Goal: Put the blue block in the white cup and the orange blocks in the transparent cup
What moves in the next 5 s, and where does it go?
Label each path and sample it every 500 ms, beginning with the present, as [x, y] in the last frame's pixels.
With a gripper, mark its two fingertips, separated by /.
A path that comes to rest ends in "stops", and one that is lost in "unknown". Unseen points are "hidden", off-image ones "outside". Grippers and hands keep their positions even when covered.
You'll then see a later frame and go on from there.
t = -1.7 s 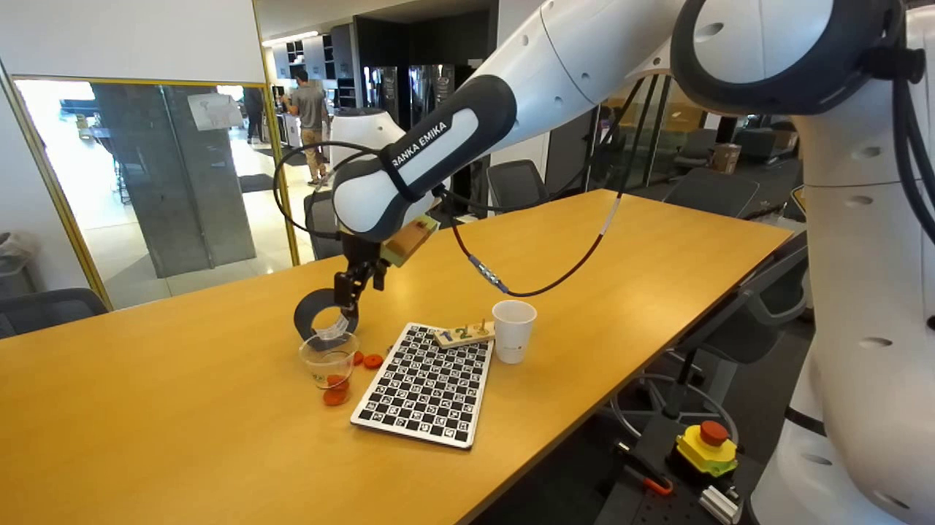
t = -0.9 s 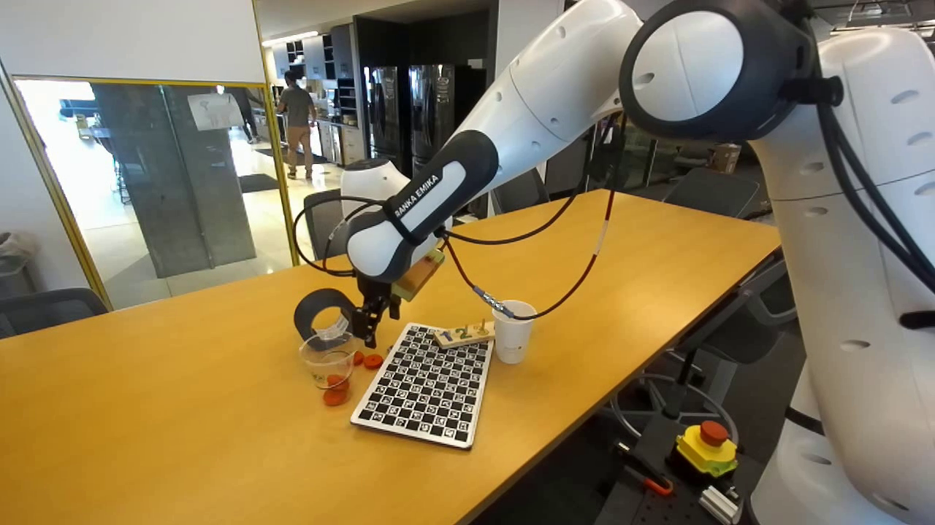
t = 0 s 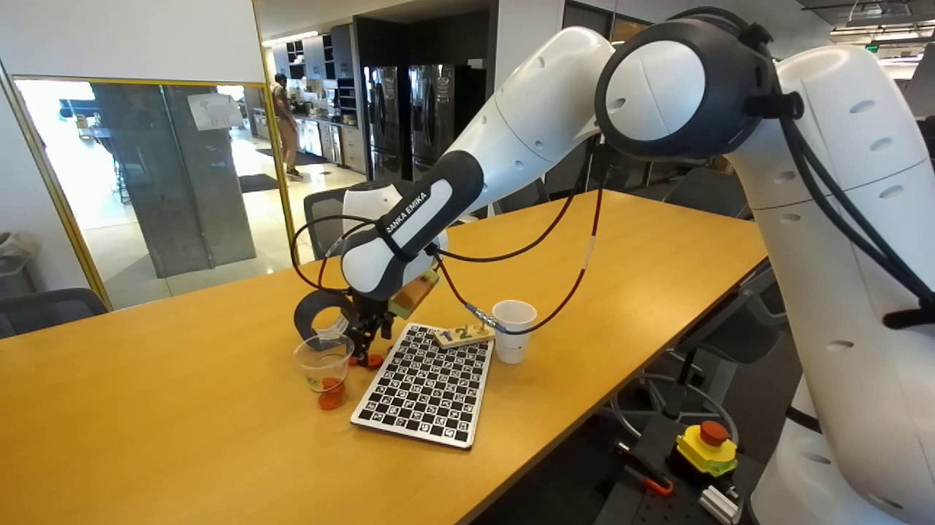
orange round block: [373, 362] [373, 362] [373, 360] [375, 348] [366, 324] [342, 314] [327, 331] [330, 349] [333, 367] [335, 379] [334, 380]
gripper: [385, 338]/[364, 364] [384, 344]/[363, 369] [382, 350]/[365, 369] [380, 350]/[370, 361] [371, 312]/[359, 323] [340, 305]/[327, 317] [328, 323]/[315, 336] [326, 333]/[315, 346] [338, 324]/[320, 345] [362, 300]/[336, 324] [381, 307]/[351, 331]

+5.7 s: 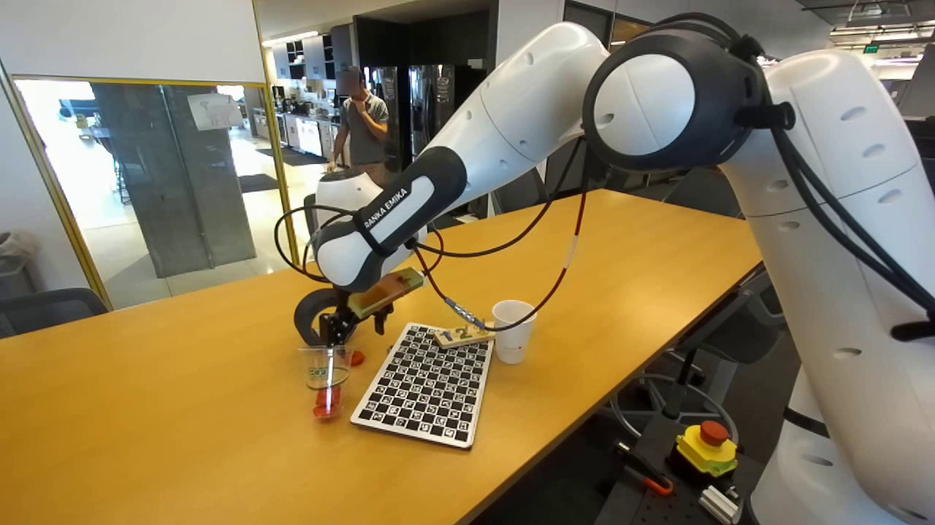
orange round block: [355, 357] [355, 357] [355, 357] [355, 357] [355, 357] [355, 357] [355, 357] [355, 357] [355, 357] [355, 356] [349, 338]
gripper: [378, 333]/[344, 354] [375, 334]/[339, 355] [367, 334]/[330, 356] [358, 333]/[320, 355] [364, 331]/[326, 353] [377, 336]/[340, 357] [378, 342]/[342, 362] [374, 343]/[338, 362] [369, 348]/[337, 365] [364, 355]/[348, 363] [359, 333]/[343, 341]

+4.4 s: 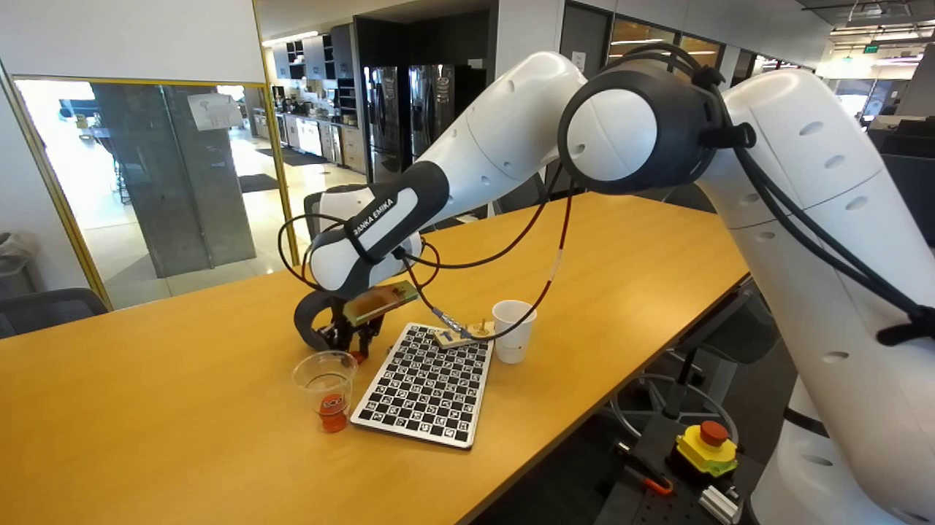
orange round block: [355, 357] [352, 347] [335, 303] [324, 330] [316, 355] [323, 370] [330, 385] [336, 397] stops
gripper: [363, 355]/[347, 363] [361, 344]/[345, 352] [345, 300]/[326, 310] [330, 318]/[311, 332] [326, 346]/[306, 363] [331, 349]/[311, 364] [344, 338]/[306, 364] [379, 310]/[336, 341] [466, 265]/[421, 299] [548, 279]/[506, 312] [558, 268]/[529, 295]

